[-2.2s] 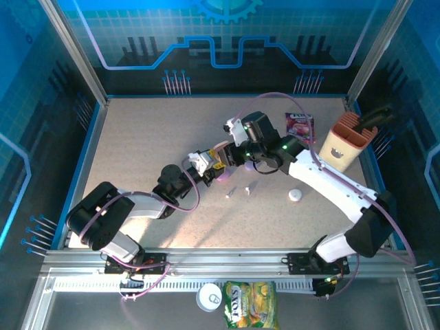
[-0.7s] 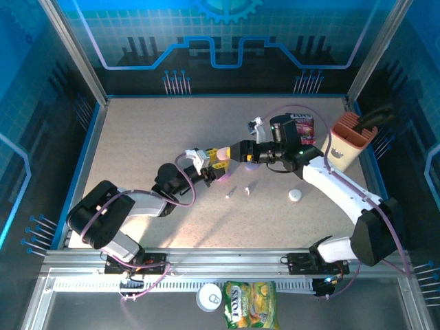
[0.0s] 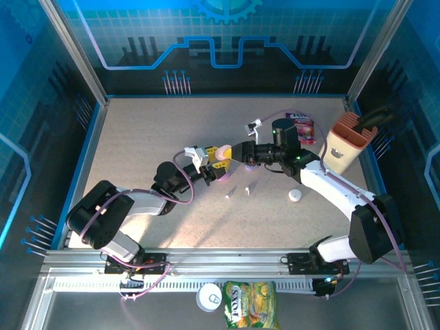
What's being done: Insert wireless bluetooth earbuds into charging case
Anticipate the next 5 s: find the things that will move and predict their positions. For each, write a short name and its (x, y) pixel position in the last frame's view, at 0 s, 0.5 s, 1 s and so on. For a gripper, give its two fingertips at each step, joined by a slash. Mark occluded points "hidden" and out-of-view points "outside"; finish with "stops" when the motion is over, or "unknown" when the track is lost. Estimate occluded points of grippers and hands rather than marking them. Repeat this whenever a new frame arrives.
peach pink earbud case: (223, 153) (252, 149) (265, 158) (267, 167) (268, 167) (268, 167) (268, 167) (268, 167) (268, 167) (268, 167) hidden
white round charging case: (295, 195) (295, 195) (295, 195) (295, 195) (295, 195) (295, 195) (291, 196) (284, 196) (280, 197) hidden (250, 179)
robot's left gripper: (224, 150)/(229, 159) (216, 148)/(229, 169) (214, 159)/(226, 181) (214, 162)/(226, 183) (216, 159)/(228, 180) (216, 160)/(228, 180) (217, 161)/(229, 180) (217, 162)/(229, 181) (217, 162)/(229, 181) (215, 163)/(228, 179) (209, 158)/(220, 160)
robot's right gripper: (226, 152)/(229, 154) (250, 148)/(253, 149) (267, 158)/(270, 161) (264, 162)/(279, 166) (276, 182)/(298, 185) (279, 189)/(302, 193) (281, 187)/(301, 192) (277, 191)/(293, 194) (277, 195)/(291, 197) (269, 188)/(281, 187) (247, 181)/(255, 173)

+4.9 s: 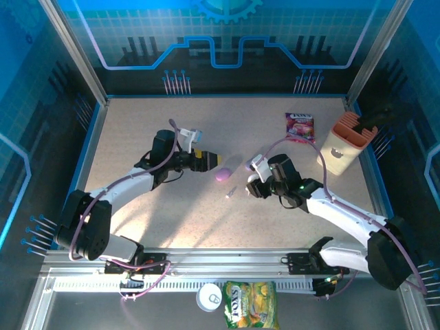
white round charging case: (254, 180) (238, 177) (235, 177) stops
robot's left gripper: (208, 154)/(220, 158) (220, 174)/(230, 176) (228, 176)/(233, 178) (232, 177)/(233, 178) (230, 178)/(231, 181) (231, 174)/(232, 179) (232, 171)/(232, 183) (233, 172)/(233, 181) (233, 174)/(233, 178) (233, 177)/(233, 181) (231, 181)/(231, 185)
robot's right gripper: (250, 182)/(259, 175) (232, 180)/(238, 171) (229, 179)/(234, 170) (227, 182)/(237, 165) (243, 169)/(249, 157) (239, 175)/(241, 167) (237, 174)/(237, 172) (237, 172)/(237, 170) (236, 172)/(239, 164) (237, 158)/(246, 147) (240, 162)/(252, 153)

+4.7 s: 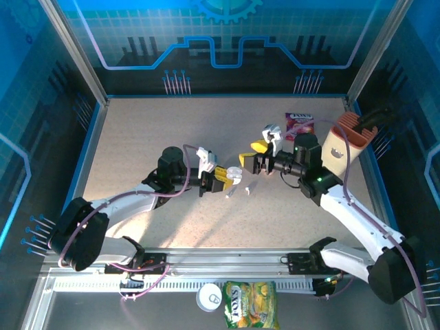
white round charging case: (234, 175) (232, 179) (230, 181) (227, 180) (226, 182) (225, 183) (225, 183) (225, 183) (225, 182) (226, 179) (227, 176)
robot's left gripper: (232, 177)/(232, 181) (231, 181)/(231, 185) (229, 183)/(229, 187) (226, 181)/(227, 185) (223, 183)/(224, 187) (223, 185)/(224, 188) (223, 185)/(224, 188) (223, 185)/(224, 189) (223, 184)/(224, 188) (224, 180)/(225, 184) (226, 176)/(227, 180)
robot's right gripper: (241, 153)/(252, 144) (236, 171)/(247, 160) (237, 168)/(248, 159) (246, 163)/(258, 163) (245, 181)/(253, 180) (247, 185)/(253, 184) (245, 187)/(251, 186) (247, 188)/(251, 188) (250, 188)/(254, 187) (252, 171)/(256, 171) (251, 160)/(254, 158)

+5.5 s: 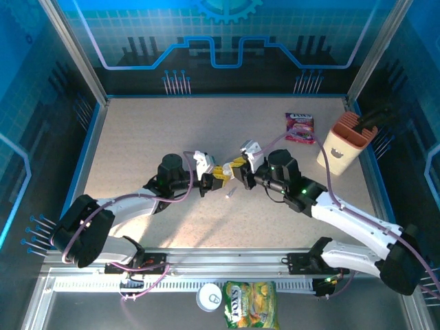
white round charging case: (229, 171) (228, 170) (228, 169) (227, 169) (226, 168) (214, 169) (209, 171) (209, 171) (208, 172) stops
white earbud: (230, 167) (225, 166) (225, 166) (227, 168) (228, 170) (215, 171) (211, 172) (210, 173) (210, 174) stops
robot's left gripper: (228, 173)/(229, 176) (227, 171)/(229, 175) (227, 171)/(228, 174) (227, 171)/(228, 174) (224, 170)/(226, 174) (210, 172)/(212, 176) (206, 172)/(207, 176) (207, 173)/(209, 177) (207, 172)/(208, 176) (206, 176)/(207, 180) (206, 177)/(207, 181)
robot's right gripper: (233, 162)/(235, 160) (227, 163)/(229, 161) (228, 163)/(230, 161) (227, 167)/(233, 161) (240, 156)/(248, 153) (233, 170)/(243, 168) (219, 186)/(229, 184) (219, 191)/(229, 189) (223, 198)/(233, 195) (221, 198)/(228, 194) (225, 197)/(228, 196)

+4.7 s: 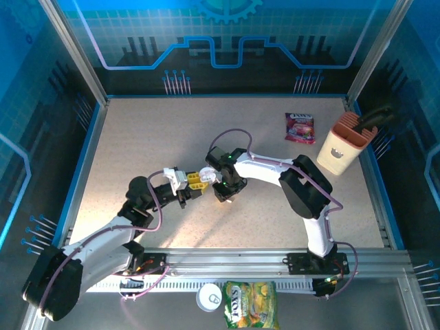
white round charging case: (208, 175) (208, 176) (209, 174) (212, 172) (212, 169) (212, 167) (212, 167) (212, 167) (213, 169) (214, 173) (215, 174)
white earbud: (228, 200) (229, 200) hidden hidden hidden (213, 164) (212, 165) (213, 168) hidden hidden hidden
robot's left gripper: (206, 177)/(207, 181) (206, 177)/(207, 181) (207, 176)/(209, 180) (210, 174)/(212, 178) (212, 172)/(213, 176) (211, 169)/(213, 173) (211, 169)/(213, 173) (211, 169)/(213, 172) (213, 172)/(215, 176) (213, 174)/(214, 177) (214, 176)/(215, 180)
robot's right gripper: (223, 197)/(228, 194) (225, 197)/(228, 195) (236, 163)/(239, 163) (233, 145)/(235, 144) (217, 158)/(218, 156) (217, 160)/(218, 159) (215, 162)/(216, 161) (215, 164)/(219, 160) (216, 158)/(225, 153) (209, 168)/(214, 165) (212, 171)/(216, 166)

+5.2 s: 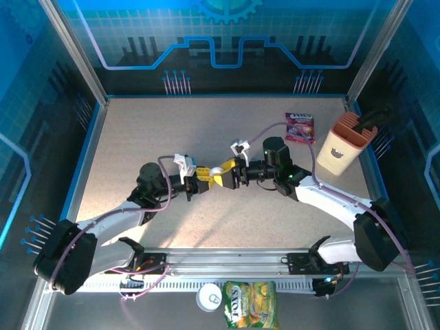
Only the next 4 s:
white round charging case: (216, 173) (224, 173) (232, 172) (245, 190) stops
robot's left gripper: (215, 173)/(216, 177) (216, 172)/(217, 177) (211, 167)/(218, 190) (211, 174)/(218, 198) (208, 175)/(215, 199) (175, 153)/(196, 169) (154, 156)/(177, 162) (144, 151)/(168, 153) (143, 153)/(166, 153)
robot's right gripper: (215, 175)/(219, 168) (220, 174)/(221, 172) (234, 171)/(235, 170) (248, 190)/(251, 191) (248, 185)/(260, 188) (277, 158)/(301, 156) (284, 161)/(308, 159) (285, 156)/(308, 154) (285, 154)/(308, 151)

